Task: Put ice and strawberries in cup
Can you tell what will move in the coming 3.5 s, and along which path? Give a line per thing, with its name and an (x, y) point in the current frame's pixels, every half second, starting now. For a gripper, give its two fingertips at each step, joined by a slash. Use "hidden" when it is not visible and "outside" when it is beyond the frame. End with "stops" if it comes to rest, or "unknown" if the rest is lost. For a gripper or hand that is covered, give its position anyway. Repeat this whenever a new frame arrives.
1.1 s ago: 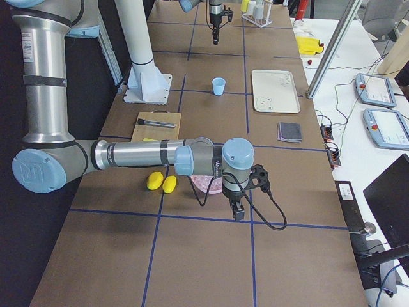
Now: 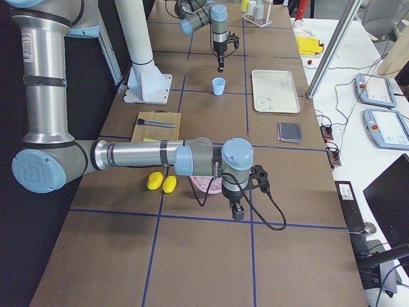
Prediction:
robot's left gripper: (221, 69)/(221, 71) (217, 73)/(217, 76) (217, 71)/(217, 77) (218, 61)/(217, 69) (232, 31)/(228, 38) (240, 4)/(236, 10) outside outside
robot's right gripper: (228, 194)/(235, 216) (228, 195)/(235, 217) (228, 195)/(235, 217) (228, 195)/(235, 217) (223, 199)/(229, 222) (221, 202)/(227, 225) stops

